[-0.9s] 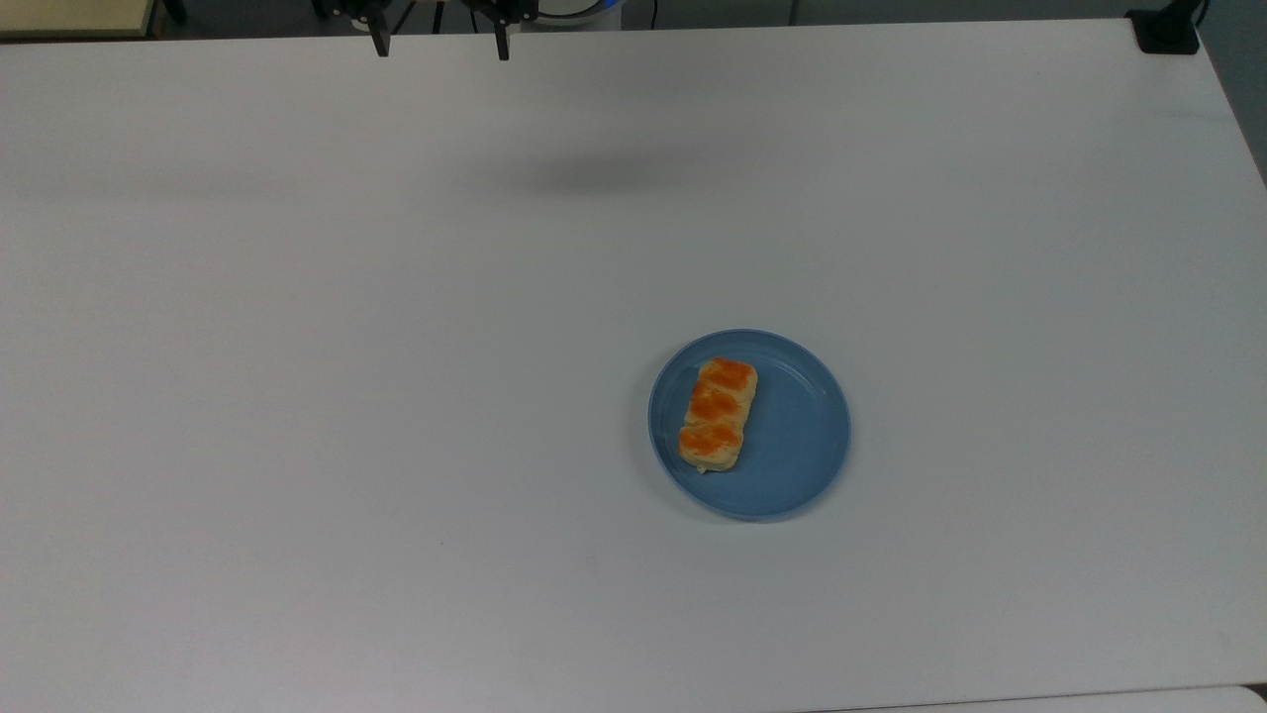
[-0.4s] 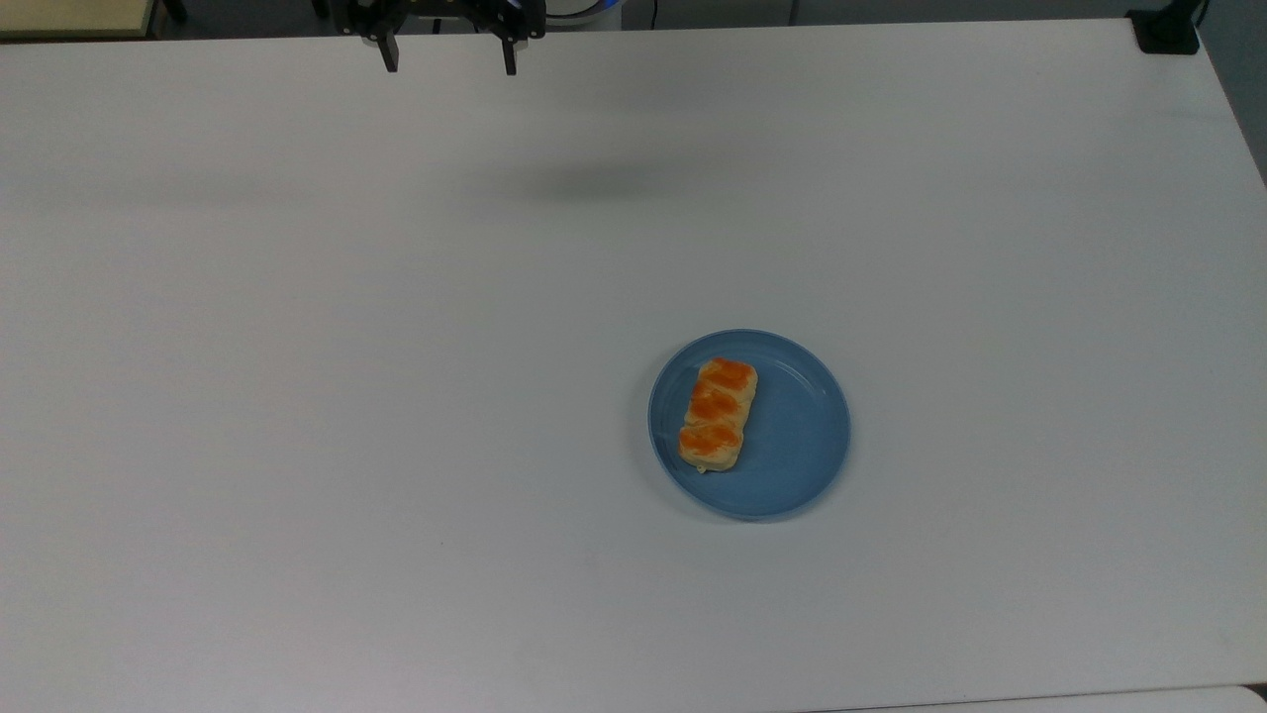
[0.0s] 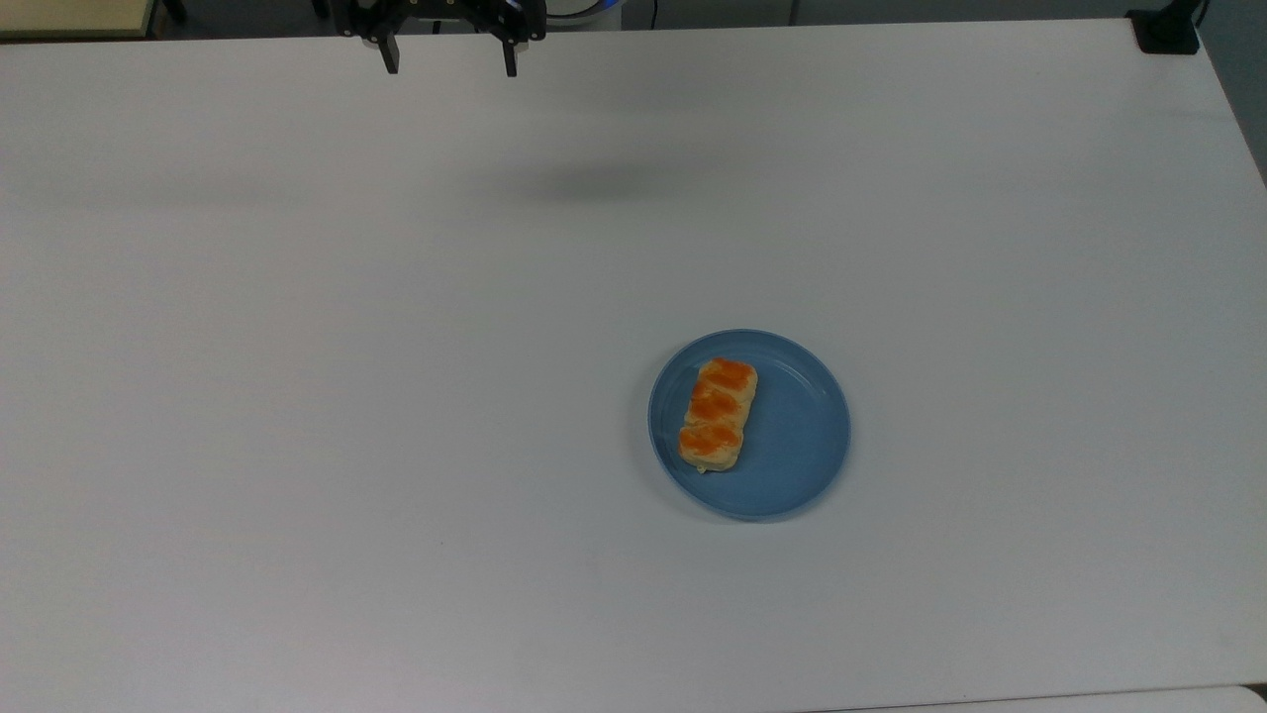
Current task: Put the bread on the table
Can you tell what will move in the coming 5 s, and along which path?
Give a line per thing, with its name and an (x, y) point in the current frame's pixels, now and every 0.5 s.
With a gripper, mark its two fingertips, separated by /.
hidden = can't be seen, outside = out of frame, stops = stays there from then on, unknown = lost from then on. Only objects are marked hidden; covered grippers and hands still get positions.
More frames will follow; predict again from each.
golden bread roll: (719, 414) (719, 414) (719, 414) (719, 414) (719, 414) (719, 414) (722, 416) (734, 417) (752, 319) (781, 164) (771, 207)
gripper: (398, 73)/(506, 75) (398, 73)/(506, 75) (398, 75)/(506, 78) (402, 90)/(509, 92) (544, 188)/(648, 210) (681, 315)/(776, 343) (690, 396)/(775, 425) (714, 420)/(767, 438) (726, 316)/(783, 327) (755, 144)/(809, 144) (749, 223)/(805, 225)

